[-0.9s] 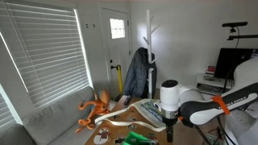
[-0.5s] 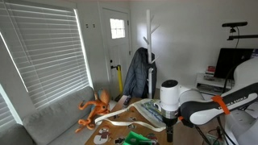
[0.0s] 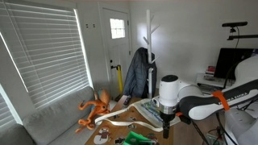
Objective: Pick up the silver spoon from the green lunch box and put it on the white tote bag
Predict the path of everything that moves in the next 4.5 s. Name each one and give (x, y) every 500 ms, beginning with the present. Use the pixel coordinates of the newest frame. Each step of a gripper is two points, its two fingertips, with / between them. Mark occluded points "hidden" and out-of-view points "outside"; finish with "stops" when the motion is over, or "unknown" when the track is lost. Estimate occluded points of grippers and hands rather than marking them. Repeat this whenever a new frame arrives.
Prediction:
silver spoon: (142, 141) (142, 141) (142, 141) (142, 141) (142, 138) (141, 127) (144, 117) (144, 109) (138, 102) (134, 97)
gripper: (166, 124)/(165, 137) (159, 123)/(157, 135) (156, 133)/(155, 143) (154, 140)/(153, 143) (153, 140)/(153, 141) (152, 130)/(151, 131) (154, 116)/(154, 117) (153, 112)/(152, 113) (142, 101)/(141, 101) (141, 100)/(139, 100)

